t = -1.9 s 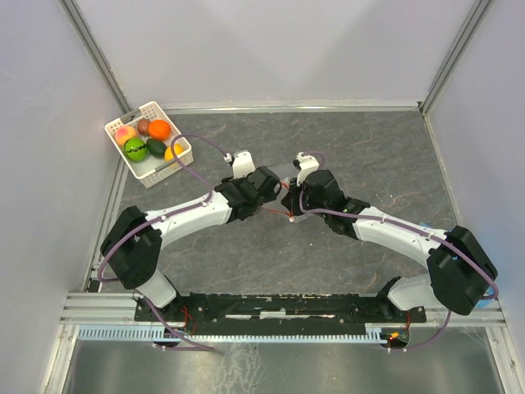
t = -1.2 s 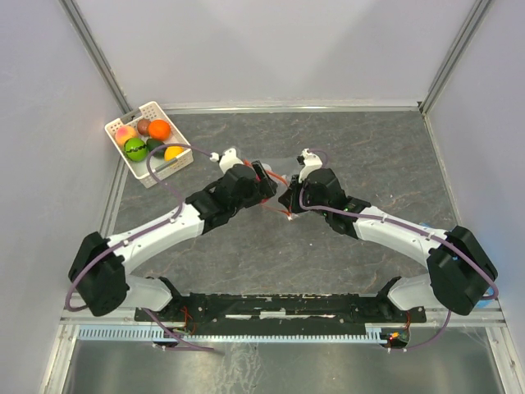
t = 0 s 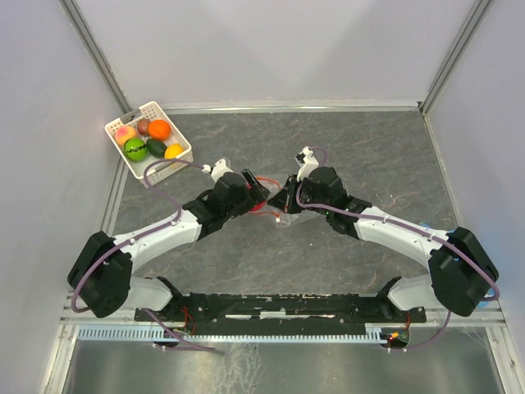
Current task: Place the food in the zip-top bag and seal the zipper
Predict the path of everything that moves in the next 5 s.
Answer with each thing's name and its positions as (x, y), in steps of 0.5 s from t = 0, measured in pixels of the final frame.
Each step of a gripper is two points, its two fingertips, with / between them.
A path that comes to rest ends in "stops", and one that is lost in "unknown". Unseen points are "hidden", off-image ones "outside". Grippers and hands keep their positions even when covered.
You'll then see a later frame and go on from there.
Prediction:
clear zip-top bag with orange zipper: (287, 201) (286, 200) (284, 200) (281, 197) (278, 190) (278, 184) (281, 179) (285, 179) (288, 179) (292, 177) (295, 175)
red apple: (259, 202) hidden hidden hidden (287, 193) (283, 189) (283, 185) (287, 185) (292, 185) (295, 183) (299, 181)
robot's left gripper: (248, 202)/(267, 191) (248, 200)/(270, 188) (236, 197)/(257, 186) (247, 203)/(255, 198) (254, 188)/(254, 188) (258, 181)/(258, 181) (260, 172)/(260, 172) (259, 172)/(259, 172) (263, 173)/(263, 173) (262, 173)/(262, 173) (258, 172)/(265, 170)
robot's right gripper: (268, 202)/(268, 202) (268, 202)/(268, 202) (271, 200)/(271, 200) (274, 200)/(274, 200) (291, 201)/(295, 200) (291, 181)/(301, 177) (306, 176)/(306, 176) (319, 173)/(319, 173) (303, 175)/(310, 171) (308, 173)/(308, 173) (318, 165)/(318, 165)

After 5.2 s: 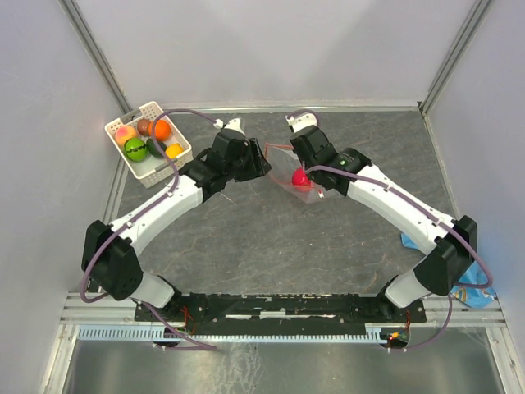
clear zip-top bag with orange zipper: (296, 174) (295, 176) (294, 176) (294, 176) (294, 176) (294, 176) (293, 176) (290, 177) (287, 179) stops
yellow lemon: (173, 153) hidden hidden (173, 153) (173, 153) (173, 153) (170, 149) (187, 158) (221, 179) (253, 198) (265, 194)
robot's left gripper: (255, 170)/(269, 167) (220, 165)/(244, 155) (167, 164)/(188, 146) (151, 155)/(169, 139) (165, 158)/(184, 148) (172, 162)/(189, 155) (165, 155)/(183, 146) (177, 159)/(192, 145) (214, 173)/(230, 162) (253, 191)/(268, 185) (266, 189)/(280, 180)
robot's right gripper: (317, 163)/(317, 163) (316, 167)/(316, 167) (313, 167)/(313, 167) (312, 166)/(312, 166) (312, 167)/(312, 167) (311, 167)/(311, 167) (310, 167)/(310, 167) (308, 169)/(308, 169) (304, 172)/(304, 172) (299, 174)/(299, 174) (298, 175)/(298, 175)

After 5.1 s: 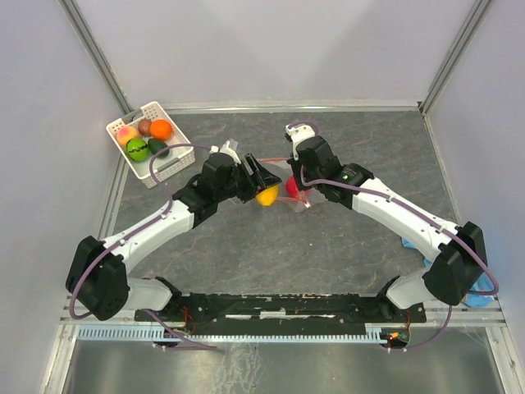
red apple: (296, 187) (299, 191) (304, 195) (309, 199) (310, 199) (311, 198) (313, 197) (314, 196) stops
yellow lemon: (267, 194) (266, 184) (271, 185) (287, 192) (288, 192) (288, 192) (289, 191) (291, 191) (295, 191) stops
robot's left gripper: (266, 189)/(279, 179) (262, 180)/(276, 168) (261, 181)/(277, 168) (254, 182)/(272, 168) (222, 179)/(246, 167) (170, 172)/(193, 156) (145, 156)/(163, 137) (137, 155)/(153, 137) (129, 155)/(145, 138) (132, 159)/(149, 145) (132, 160)/(148, 146)

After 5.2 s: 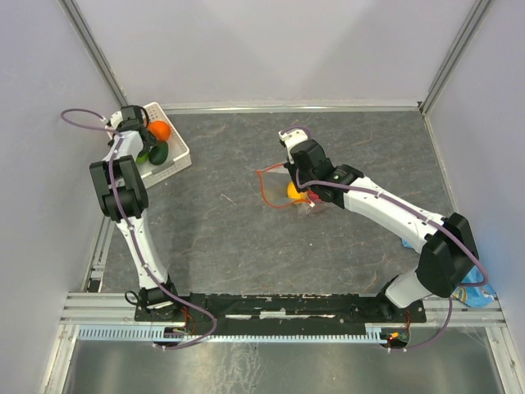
small green striped watermelon: (138, 152) (136, 150) (141, 152) (157, 163) (199, 170) (240, 177) (263, 182) (267, 185) (271, 188) (275, 191) (276, 194)
dark green avocado: (158, 153) (160, 156) (168, 166) stops
white plastic basket: (148, 145) (148, 149) (147, 158) stops
orange: (159, 131) (157, 135) (154, 150) stops
robot's left gripper: (131, 162)/(148, 148) (128, 161)/(146, 145) (132, 163)/(151, 146) (150, 170)/(168, 153) (189, 172)/(209, 160) (233, 188)/(253, 182) (259, 193)/(279, 190) (261, 186)/(282, 181) (256, 186)/(278, 180) (254, 187)/(277, 180) (239, 189)/(262, 182)
robot's right gripper: (298, 177)/(298, 177) (298, 177)/(298, 177) (295, 177)/(295, 177) (295, 178)/(295, 178) (294, 178)/(294, 178) (292, 178)/(292, 178) (291, 179)/(291, 179) (288, 180)/(288, 180) stops

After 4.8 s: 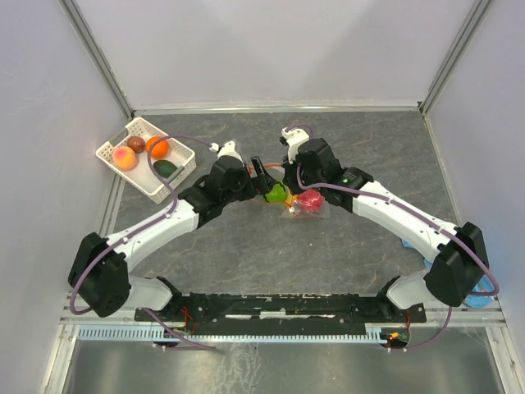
clear zip-top bag with orange zipper: (290, 191) (290, 192) (290, 192) (286, 187) (283, 182) (286, 187) (281, 184) (283, 182) (292, 183) stops
red apple: (310, 200) (310, 200) (310, 200) (306, 198) (302, 196) (307, 197) (297, 199) (301, 197) (312, 193) stops
yellow lemon: (290, 194) (290, 194) (290, 194) (285, 188) (279, 181) (283, 182) (272, 183) (277, 183) (286, 184) stops
small green striped watermelon: (276, 193) (276, 194) (276, 195) (278, 194) (280, 192) (283, 198) (275, 196) (279, 193) (292, 194) stops
robot's left gripper: (250, 188)/(274, 181) (237, 197)/(257, 189) (253, 203)/(253, 203) (261, 183)/(261, 183) (255, 183)/(255, 183) (261, 197)/(261, 197) (256, 188)/(256, 188) (253, 186)/(254, 186) (233, 181)/(253, 176) (173, 164)/(195, 148) (156, 174)/(175, 156)
robot's right gripper: (284, 180)/(284, 180) (285, 181)/(285, 181) (285, 180)/(285, 180) (296, 176)/(296, 176) (304, 165)/(304, 165) (300, 176)/(300, 176) (304, 173)/(304, 173) (308, 169)/(308, 169) (308, 167)/(308, 167) stops

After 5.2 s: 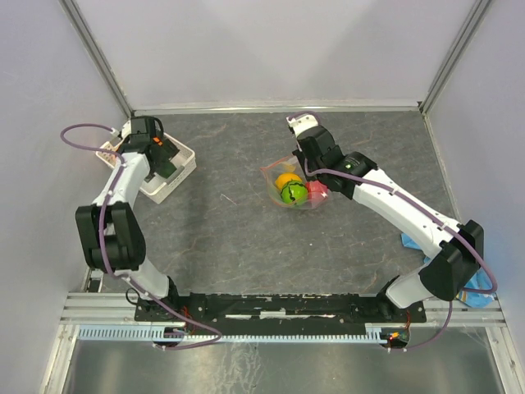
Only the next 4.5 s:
dark green avocado: (165, 168) (165, 167) (164, 164) (165, 162) (193, 158) (235, 174) (260, 180) (279, 184) (282, 182) (282, 178)
robot's left gripper: (155, 174)/(173, 155) (154, 175)/(170, 158) (159, 178)/(170, 166) (158, 165)/(170, 153) (186, 160)/(199, 148) (230, 174)/(244, 167) (267, 180)/(281, 188) (277, 175)/(289, 193) (281, 173)/(291, 192) (279, 168)/(290, 186)

